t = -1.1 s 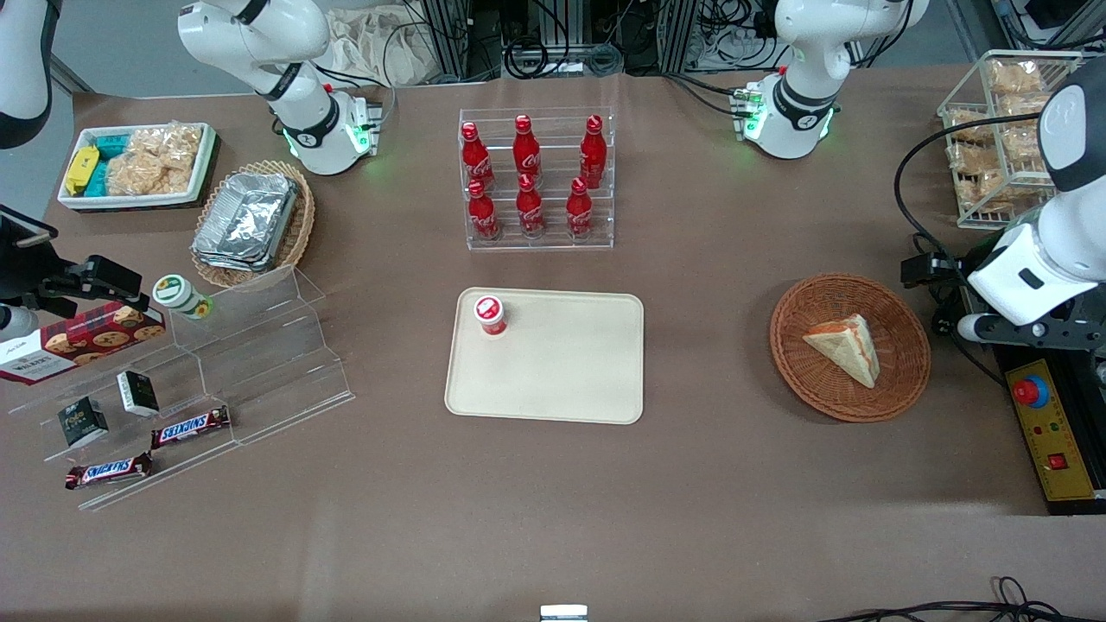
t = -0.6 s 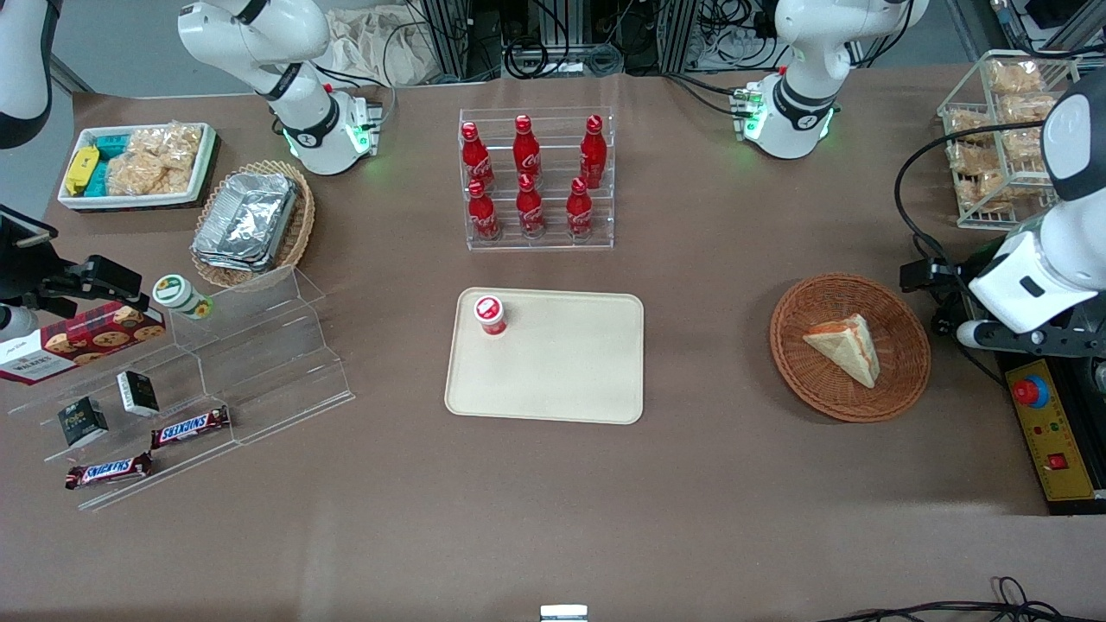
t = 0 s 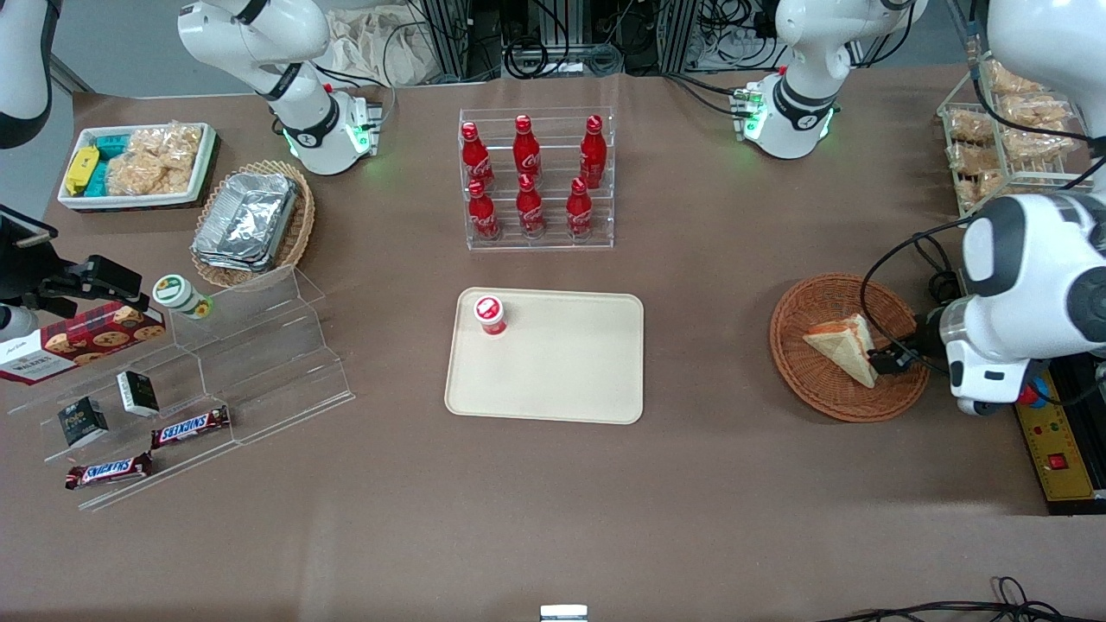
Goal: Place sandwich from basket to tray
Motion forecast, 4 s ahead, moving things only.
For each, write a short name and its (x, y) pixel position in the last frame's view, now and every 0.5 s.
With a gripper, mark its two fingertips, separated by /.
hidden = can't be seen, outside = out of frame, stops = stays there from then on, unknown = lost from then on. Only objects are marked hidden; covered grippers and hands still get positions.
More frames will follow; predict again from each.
triangular sandwich: (847, 347) (847, 347) (847, 347) (851, 348) (881, 340) (805, 339) hidden hidden hidden
gripper: (878, 362)/(919, 329) (849, 367)/(878, 331) (844, 363)/(871, 329) (848, 358)/(858, 344) (894, 339)/(902, 333) (796, 326)/(806, 325) (646, 331)/(654, 332) (614, 341)/(624, 342) (602, 355)/(643, 357)

